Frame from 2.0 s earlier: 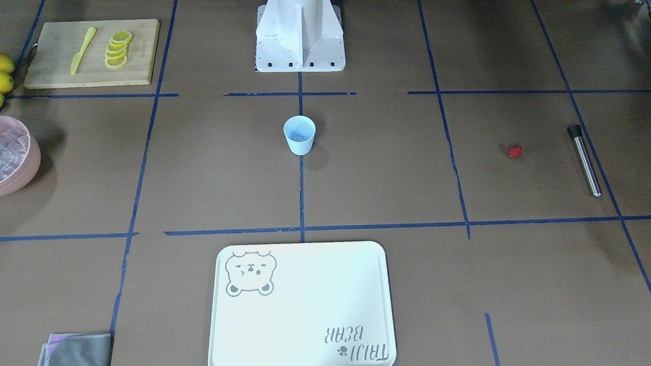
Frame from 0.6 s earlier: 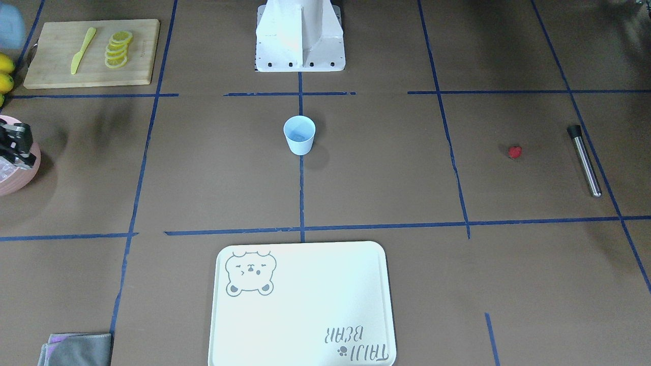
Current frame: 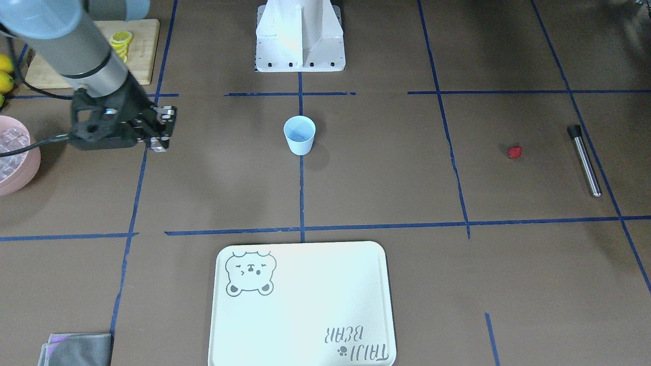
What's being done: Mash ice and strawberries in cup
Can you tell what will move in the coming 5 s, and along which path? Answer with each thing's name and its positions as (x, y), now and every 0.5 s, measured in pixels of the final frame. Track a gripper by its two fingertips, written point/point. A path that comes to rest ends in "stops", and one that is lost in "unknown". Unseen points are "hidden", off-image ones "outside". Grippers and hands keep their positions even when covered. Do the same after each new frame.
clear ice cube: (158, 145) (230, 133) (281, 124) (287, 124) (294, 124) (299, 124) hidden hidden hidden hidden hidden
robot's left gripper: outside outside outside outside outside outside outside outside/(635, 126) (639, 126)/(600, 121) (604, 127)/(567, 124) (569, 142)/(536, 141)
robot's right gripper: (167, 143)/(157, 143) (260, 126)/(251, 126) (295, 123)/(286, 123) (304, 124)/(295, 125) (306, 121)/(298, 121) (311, 120)/(293, 121) (319, 117)/(283, 118) (310, 119)/(271, 120) (253, 125)/(210, 126) (163, 141)/(115, 145) (69, 147)/(16, 154)

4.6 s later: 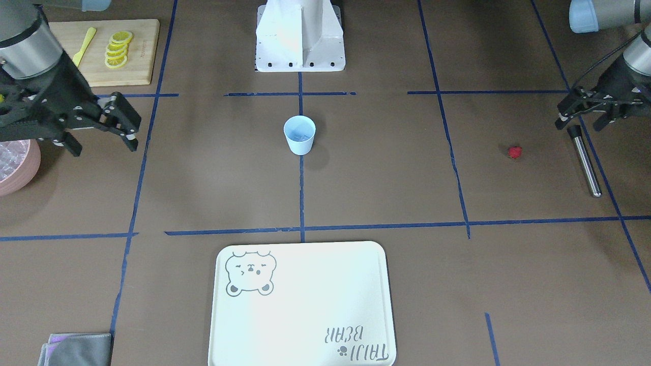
red strawberry: (515, 151) (515, 151) (515, 151) (515, 151) (515, 151) (515, 151) (515, 151) (512, 149) (506, 145) (500, 141) (450, 134)
robot's left gripper: (593, 130)/(558, 128) (559, 146)/(527, 145) (534, 149)/(503, 150) (527, 152)/(498, 154) (526, 153)/(499, 155) (525, 153)/(501, 155) (523, 153)/(501, 154) (518, 153)/(506, 154) (518, 153)/(508, 153) (507, 142)/(497, 143) (444, 133)/(432, 134)
robot's right gripper: (140, 144)/(90, 148) (46, 146)/outside outside outside outside outside outside outside outside outside outside

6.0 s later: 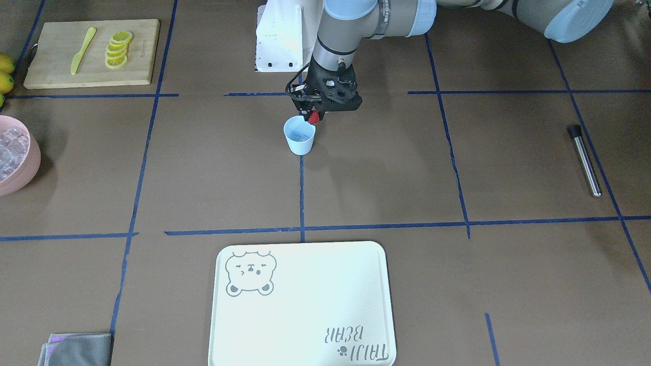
red strawberry: (313, 118) (310, 126) (307, 133) stops
robot's left gripper: (318, 118)/(306, 118) (306, 119)/(294, 120) (309, 119)/(292, 119) (319, 115)/(284, 116) (352, 127)/(316, 126) (424, 143)/(387, 139) (523, 150)/(483, 146) (593, 155)/(552, 153) (614, 159)/(574, 158) (621, 173)/(584, 173) (621, 177)/(587, 178)

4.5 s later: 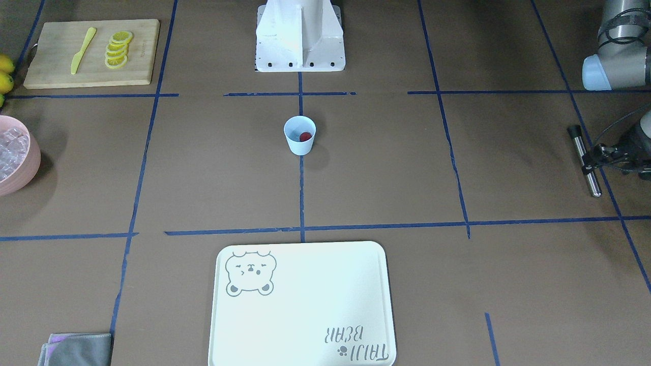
steel muddler with black tip: (584, 160) (584, 160) (584, 160) (584, 160) (584, 160) (584, 160) (584, 160) (583, 160) (580, 160) (571, 161) (558, 162)
robot's left gripper: (621, 173)/(584, 172) (621, 177)/(587, 178) (621, 178)/(587, 179) (620, 178)/(587, 180) (619, 179)/(586, 181) (613, 179)/(580, 180) (608, 178)/(575, 179) (602, 180)/(577, 180) (593, 182)/(583, 182) (581, 180)/(572, 179) (571, 189)/(559, 185)

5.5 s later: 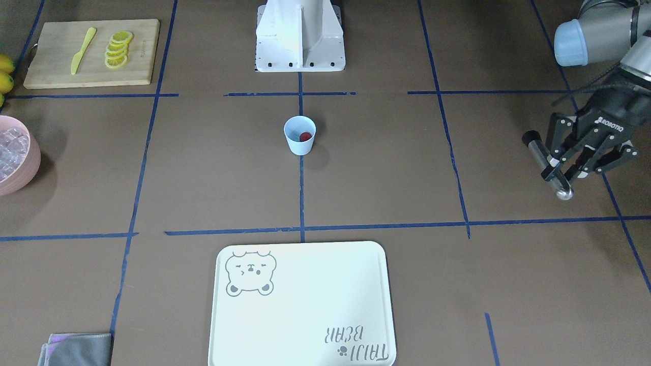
steel muddler with black tip: (546, 164) (479, 142) (413, 119) (355, 99) (319, 87) (300, 87) (294, 88) (295, 94) (297, 103) (299, 113) (300, 120)
robot's left gripper: (556, 186)/(542, 179) (504, 158)/(490, 149) (416, 128)/(403, 117) (352, 93)/(340, 81) (317, 81)/(306, 72) (295, 83)/(284, 74) (294, 82)/(283, 73) (296, 91)/(286, 82) (299, 103)/(289, 95) (300, 108)/(290, 99) (299, 114)/(289, 106)

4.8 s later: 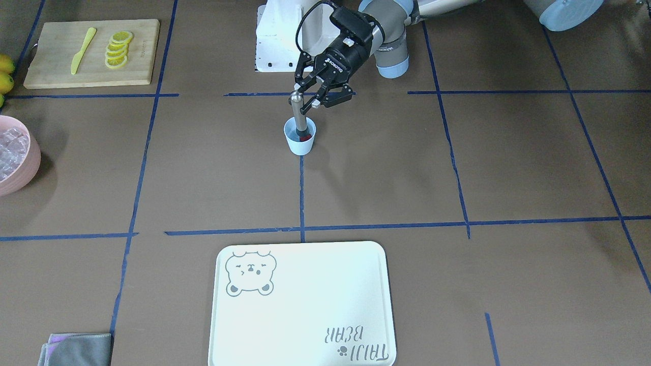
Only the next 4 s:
steel muddler with black tip: (300, 118) (300, 122) (300, 123) (297, 108) (312, 92) (350, 94) (411, 114) (472, 133) (507, 144)
robot's left gripper: (299, 111)/(289, 103) (300, 118)/(290, 110) (300, 120)/(290, 112) (298, 105)/(288, 97) (305, 75)/(294, 65) (362, 107)/(351, 97) (440, 158)/(428, 150) (499, 176)/(488, 172) (532, 169)/(523, 168)

